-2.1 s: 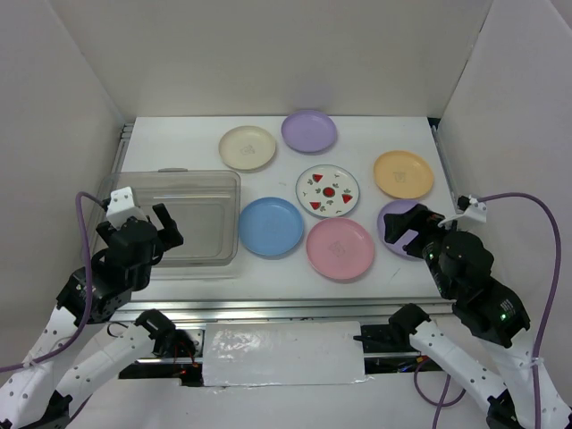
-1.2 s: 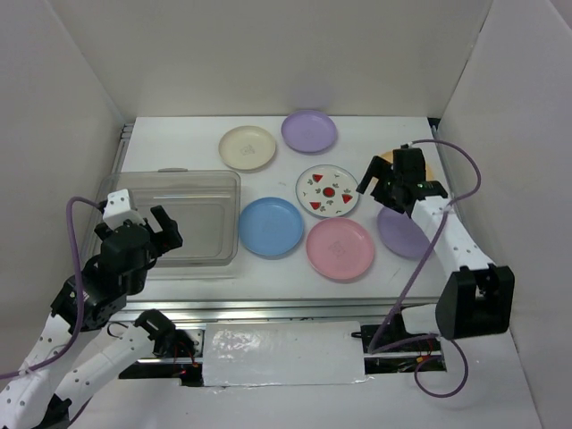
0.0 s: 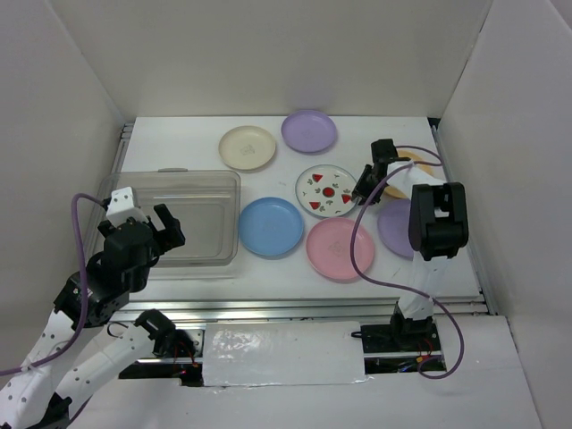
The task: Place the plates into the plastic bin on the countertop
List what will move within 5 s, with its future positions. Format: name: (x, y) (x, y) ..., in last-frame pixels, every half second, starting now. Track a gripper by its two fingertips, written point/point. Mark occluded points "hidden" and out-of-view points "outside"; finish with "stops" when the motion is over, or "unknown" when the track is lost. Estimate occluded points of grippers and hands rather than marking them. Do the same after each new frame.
watermelon-patterned white plate: (327, 191) (326, 190) (330, 181) (327, 170) (280, 182) (213, 195) (187, 204) (187, 218) (191, 222) stops
robot's left gripper: (142, 230)/(177, 220) (143, 230)/(177, 220) (145, 229)/(180, 221) (146, 229)/(181, 220) (137, 226)/(171, 214) stops
robot's right gripper: (352, 199)/(360, 204) (353, 198)/(355, 199) (358, 192)/(358, 193) (361, 176)/(362, 177) (319, 176)/(319, 176) (245, 190)/(246, 190) (214, 201)/(214, 201) (208, 206)/(217, 208) (197, 177)/(225, 182) (293, 183)/(319, 187) (297, 215)/(310, 216)

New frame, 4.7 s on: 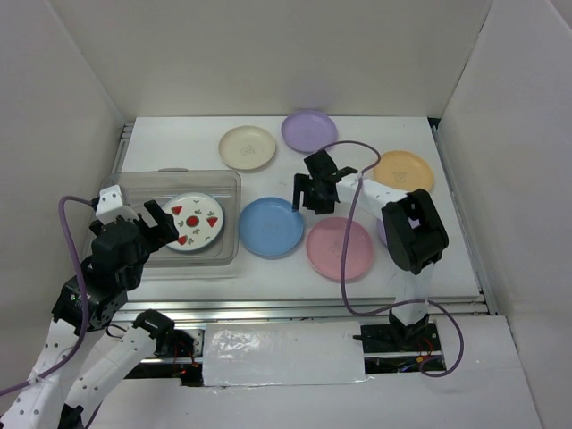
blue plate: (271, 227) (273, 220) (279, 188) (218, 195) (186, 210) (187, 217) stops
pink plate: (340, 248) (340, 248) (340, 248) (340, 248) (340, 248) (340, 248) (340, 248) (340, 248) (337, 246) (283, 208) (225, 200)
robot's left gripper: (136, 227)/(170, 215) (137, 227)/(171, 215) (137, 227)/(171, 215) (125, 230)/(158, 216) (122, 231)/(156, 216) (126, 230)/(160, 216) (127, 230)/(160, 216) (137, 227)/(171, 216) (138, 227)/(172, 216) (136, 228)/(169, 216) (124, 230)/(158, 216)
robot's right gripper: (294, 210)/(316, 212) (302, 216)/(304, 217) (317, 191)/(317, 191) (245, 182)/(245, 182) (216, 208)/(216, 208) (202, 205)/(228, 207) (258, 180)/(289, 186) (357, 247)/(381, 266) (362, 265)/(365, 268) (331, 232)/(331, 232) (245, 190)/(245, 190)

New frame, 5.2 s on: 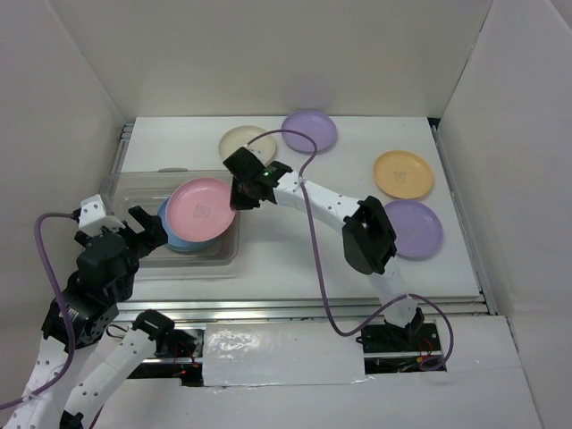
pink plate: (201, 209) (189, 213) stops
purple plate: (409, 229) (409, 229) (409, 229) (409, 229) (409, 229) (405, 228) (382, 222) (330, 203) (239, 193) (196, 196) (184, 209)
robot's left gripper: (124, 230)/(157, 216) (125, 230)/(158, 216) (128, 229)/(161, 216) (131, 228)/(164, 215) (141, 230)/(175, 218) (141, 230)/(175, 219) (141, 230)/(175, 219) (135, 229)/(169, 217) stops
robot's right gripper: (234, 207)/(234, 207) (217, 208)/(218, 208) (203, 201)/(221, 204) (271, 169)/(301, 179) (413, 241)/(428, 268) (404, 248)/(418, 271) (396, 249)/(396, 249) (354, 227)/(354, 227) (256, 191)/(256, 191) (228, 201)/(228, 201) (215, 212)/(216, 212)

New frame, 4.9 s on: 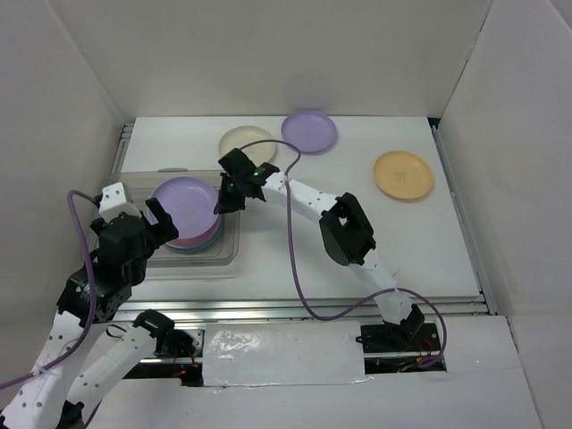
orange plate: (403, 174) (403, 174) (403, 174) (403, 174) (403, 174) (403, 174) (403, 174) (398, 173) (349, 165) (259, 151) (189, 194)
robot's right gripper: (216, 212)/(216, 212) (198, 202)/(224, 208) (247, 166)/(275, 174) (333, 185)/(359, 200) (414, 199)/(430, 225) (407, 190)/(421, 214) (405, 188)/(416, 212) (406, 191)/(410, 200) (398, 194)/(398, 194) (297, 146)/(297, 146) (225, 197)/(225, 197)

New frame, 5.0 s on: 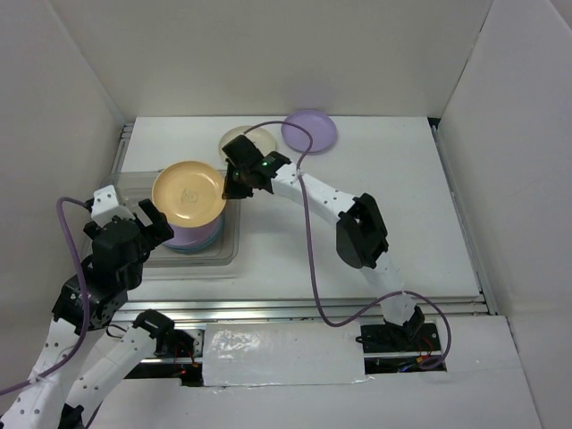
orange plate: (189, 194) (187, 196) (185, 214) stops
cream plate: (248, 147) (248, 147) (248, 147) (248, 147) (248, 147) (248, 147) (248, 147) (248, 147) (248, 147) (243, 127) (235, 104)
robot's left gripper: (128, 227)/(163, 214) (129, 227)/(163, 214) (130, 227)/(164, 214) (130, 227)/(164, 214) (183, 183)/(216, 178) (230, 134)/(257, 136) (196, 131)/(221, 125) (203, 148)/(226, 142) (212, 151)/(222, 149) (220, 146)/(220, 146) (201, 102)/(201, 102)
robot's right gripper: (225, 196)/(225, 196) (222, 199)/(222, 199) (204, 200)/(232, 205) (264, 158)/(290, 170) (308, 194)/(332, 208) (315, 230)/(335, 241) (307, 244)/(327, 251) (303, 251)/(324, 257) (306, 248)/(327, 255) (311, 245)/(332, 251) (313, 243)/(334, 250)

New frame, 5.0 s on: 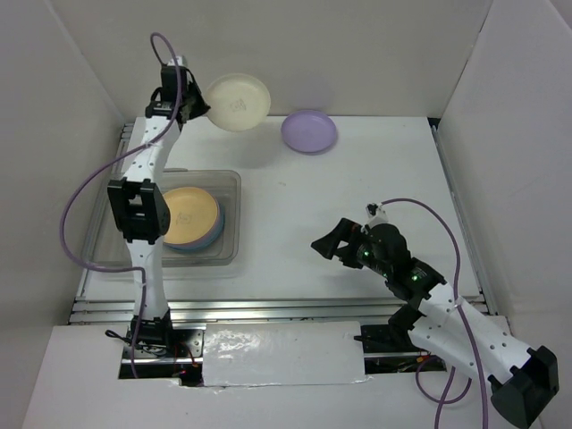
cream plate: (237, 102) (188, 155) (174, 191) (182, 210) (184, 214) stops
purple plate: (309, 131) (309, 131) (309, 131) (309, 131) (309, 131) (309, 131) (309, 131) (304, 131) (296, 136) (214, 189) (187, 210)
robot's left gripper: (204, 106)/(204, 106) (127, 160)/(127, 160) (143, 214)/(143, 214) (138, 221)/(159, 204) (152, 206)/(182, 191) (204, 187)/(234, 181) (241, 174)/(270, 170) (204, 179)/(235, 173) (154, 212)/(187, 201) (132, 214)/(164, 199) (135, 213)/(167, 198)
robot's right gripper: (313, 243)/(334, 250) (324, 227)/(346, 235) (325, 233)/(346, 240) (325, 233)/(346, 239) (335, 195)/(356, 211) (333, 141)/(348, 159) (324, 131)/(336, 148) (321, 152)/(321, 152) (318, 156)/(318, 156) (237, 189)/(237, 189) (217, 208)/(217, 208)

